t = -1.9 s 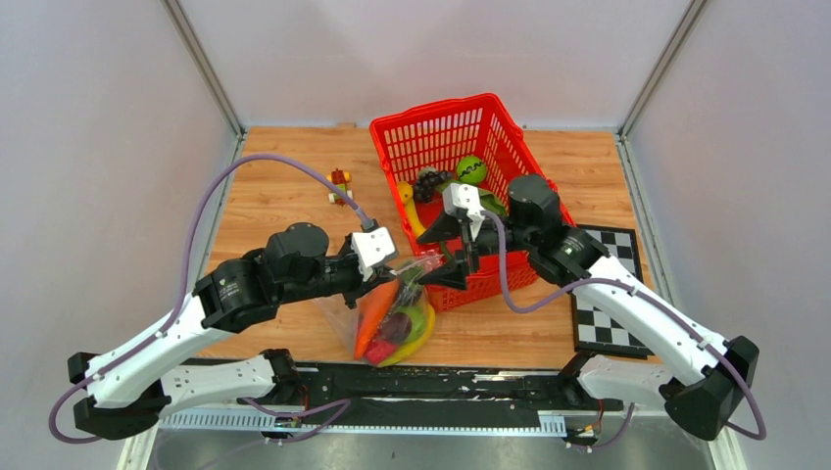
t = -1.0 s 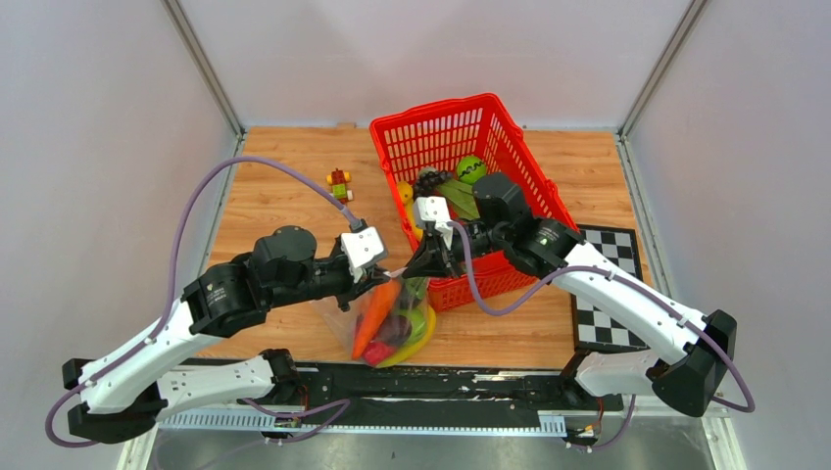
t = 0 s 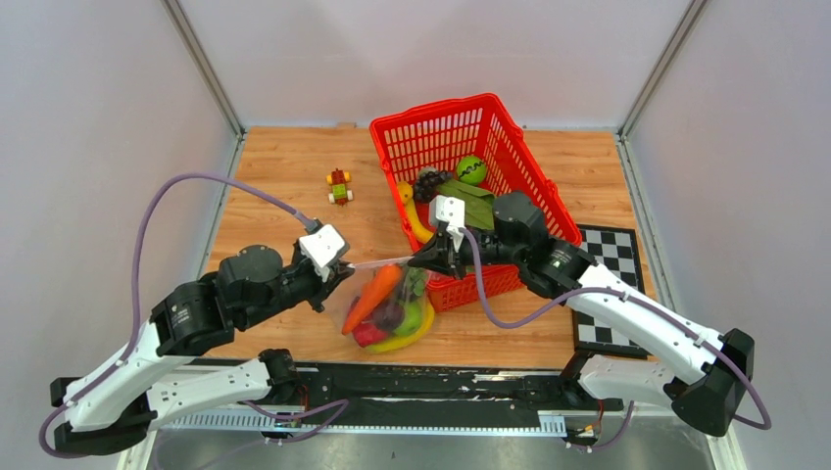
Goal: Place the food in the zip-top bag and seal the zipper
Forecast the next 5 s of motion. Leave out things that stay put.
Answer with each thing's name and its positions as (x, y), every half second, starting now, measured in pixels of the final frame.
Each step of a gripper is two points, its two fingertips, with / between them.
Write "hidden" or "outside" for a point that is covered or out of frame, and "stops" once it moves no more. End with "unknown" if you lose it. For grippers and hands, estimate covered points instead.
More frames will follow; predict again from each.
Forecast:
clear zip-top bag of toy food: (383, 304) (380, 297) (377, 296) (374, 292) (364, 274) (339, 249) (338, 267) (329, 296) (337, 319) (340, 330) (340, 330)
red plastic basket: (470, 199) (470, 199) (470, 199) (470, 199) (470, 199) (470, 199) (470, 199) (478, 195) (492, 188) (499, 184) (499, 184)
robot's left gripper: (350, 267)/(350, 267) (319, 260)/(319, 260) (307, 260)/(307, 260) (282, 245)/(318, 263) (256, 232)/(298, 247) (261, 230)/(303, 245) (263, 229)/(306, 244) (267, 229)/(309, 244) (270, 229)/(312, 244) (285, 238)/(329, 249) (285, 250)/(328, 253)
robot's right gripper: (409, 260)/(409, 258) (411, 253)/(411, 251) (408, 254)/(408, 253) (397, 250)/(398, 249) (366, 225)/(366, 224) (352, 215)/(352, 214) (366, 300)/(359, 266) (363, 277)/(367, 251) (379, 252)/(394, 233) (384, 280)/(399, 257) (383, 340)/(396, 313)

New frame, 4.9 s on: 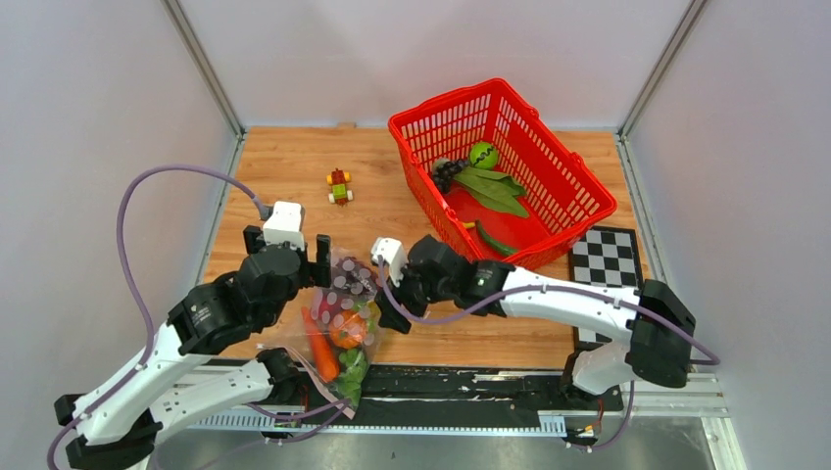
clear zip-top bag of toy food: (340, 330) (340, 330) (343, 323) (347, 317) (351, 310) (353, 306) (354, 301) (360, 290) (364, 283) stops
robot's left gripper: (284, 246)/(328, 252) (287, 270)/(326, 265) (301, 283)/(337, 275) (328, 270)/(359, 261) (313, 259)/(345, 249) (297, 271)/(331, 262) (324, 292)/(354, 283) (338, 271)/(363, 262) (314, 261)/(343, 253) (274, 263)/(303, 249) (267, 264)/(299, 249)
robot's right gripper: (380, 323)/(392, 297) (389, 340)/(407, 317) (383, 337)/(403, 317) (381, 284)/(402, 271) (383, 272)/(403, 255) (374, 324)/(386, 300) (376, 340)/(391, 319) (378, 289)/(396, 269) (382, 279)/(396, 253) (343, 314)/(350, 300) (346, 309)/(355, 286)

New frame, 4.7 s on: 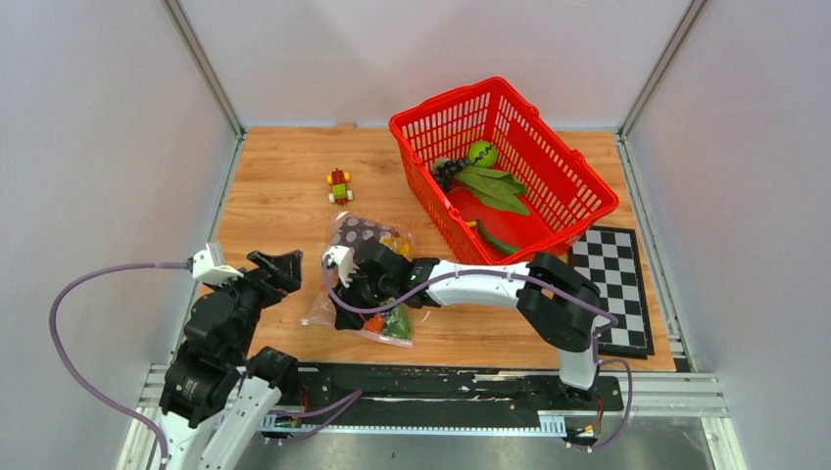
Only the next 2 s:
robot's left gripper: (268, 266)/(298, 251) (274, 261)/(307, 248) (274, 253)/(311, 240) (256, 253)/(293, 236) (256, 250)/(295, 234)
robot's right gripper: (337, 323)/(344, 310) (363, 279)/(381, 245) (483, 198)/(531, 182) (558, 186)/(613, 186) (561, 201)/(606, 205)

